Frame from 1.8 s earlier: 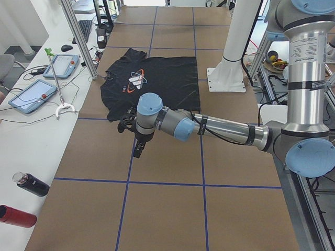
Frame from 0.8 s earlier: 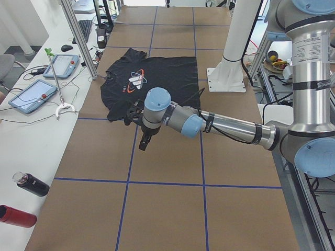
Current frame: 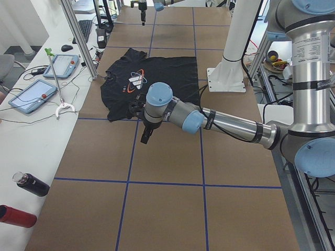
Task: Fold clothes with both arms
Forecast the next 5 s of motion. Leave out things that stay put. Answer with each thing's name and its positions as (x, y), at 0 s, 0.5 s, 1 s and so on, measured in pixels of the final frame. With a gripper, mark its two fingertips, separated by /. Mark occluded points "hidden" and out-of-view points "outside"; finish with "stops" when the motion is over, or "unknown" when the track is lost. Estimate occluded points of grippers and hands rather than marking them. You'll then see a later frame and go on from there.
robot's left gripper: (145, 140)/(152, 125) (145, 138)/(152, 122) (145, 137)/(152, 121) (145, 136)/(152, 121) (144, 136)/(152, 121) (145, 137)/(152, 121) (145, 136)/(152, 121) (145, 134)/(153, 119) stops
robot's right gripper: (144, 25)/(145, 22) (132, 40)/(135, 36) (128, 46)/(131, 42) (129, 48)/(131, 45) (129, 49)/(131, 46) (130, 49)/(131, 47) (130, 47)/(130, 47) (137, 44)/(137, 44) (135, 44)/(135, 44) (132, 49)/(132, 49) (131, 58)/(131, 58)

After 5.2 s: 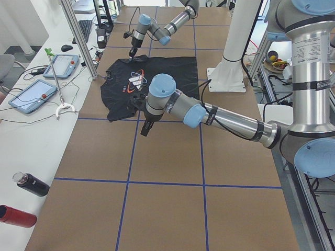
robot's left gripper: (145, 133)/(153, 118) (144, 132)/(152, 117) (134, 118)/(140, 103) (124, 109)/(130, 96) (115, 114)/(121, 101) (111, 112)/(118, 101) (108, 116)/(114, 106) (107, 120)/(111, 113) (106, 124)/(110, 117) stops
robot's right gripper: (130, 60)/(130, 60) (130, 64)/(130, 64) (129, 65)/(132, 63) (137, 60)/(140, 57) (146, 50)/(148, 48) (150, 40)/(153, 39) (155, 35)/(157, 34) stops

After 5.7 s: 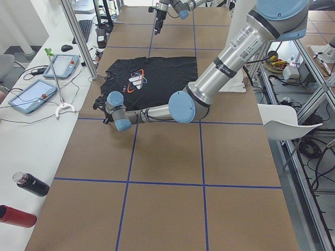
robot's left gripper: (108, 121)/(110, 117) (109, 119)/(109, 119) (111, 118)/(111, 118) (115, 115)/(115, 115) (117, 106)/(117, 106) (121, 90)/(121, 90) (123, 86)/(123, 86) (121, 85)/(121, 85) (121, 85)/(122, 84) (128, 87)/(131, 77) (138, 87)/(140, 75)
robot's right gripper: (156, 35)/(159, 34) (156, 35)/(159, 34) (156, 35)/(158, 34) (156, 35)/(158, 34) (156, 35)/(158, 34) (156, 35)/(158, 34) (155, 36)/(158, 35) (155, 36)/(158, 35) (155, 36)/(158, 35) (157, 37)/(162, 37) (170, 46)/(177, 44)

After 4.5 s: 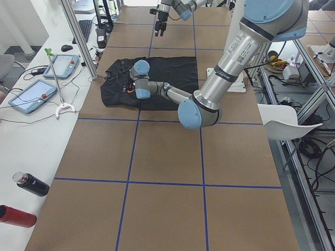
robot's left gripper: (127, 86)/(130, 77) (137, 87)/(140, 75) (142, 86)/(144, 74) (147, 83)/(149, 70) (147, 83)/(149, 69) (147, 84)/(149, 70) (147, 85)/(148, 72) (147, 86)/(148, 73) (156, 89)/(154, 75) (178, 99)/(174, 86) (191, 104)/(186, 92)
robot's right gripper: (157, 37)/(161, 37) (169, 45)/(175, 43) (183, 52)/(190, 49) (187, 54)/(194, 51) (193, 57)/(198, 54) (194, 59)/(199, 56) (195, 59)/(198, 56) (196, 58)/(197, 57) (198, 55)/(198, 55) (199, 52)/(199, 52) (199, 52)/(199, 52)

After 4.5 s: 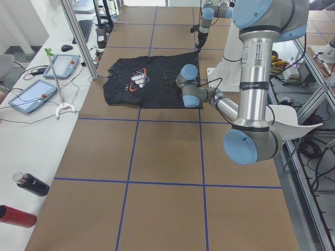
robot's left gripper: (176, 98)/(173, 85) (189, 103)/(185, 91) (200, 107)/(195, 97) (204, 111)/(199, 103) (205, 109)/(201, 103) (205, 108)/(201, 102) (205, 108)/(202, 104) (204, 107)/(203, 105) (204, 106)/(204, 106) (206, 102)/(206, 102) (208, 106)/(206, 103)

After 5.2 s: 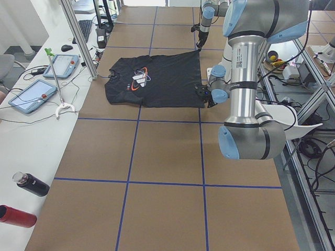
robot's left gripper: (208, 107)/(205, 103) (208, 108)/(205, 104) (206, 108)/(204, 104) (206, 109)/(204, 105) (206, 108)/(203, 104) (205, 108)/(203, 105) (203, 104)/(203, 104) (204, 99)/(204, 99) (208, 94)/(208, 94) (210, 87)/(210, 87) (196, 84)/(196, 84)
robot's right gripper: (200, 51)/(200, 51) (200, 51)/(200, 51) (200, 51)/(200, 51) (200, 51)/(200, 51) (200, 51)/(200, 51) (200, 51)/(200, 51) (200, 51)/(200, 51) (200, 51)/(200, 51) (204, 50)/(204, 50) (203, 48)/(203, 48) (189, 48)/(189, 48)

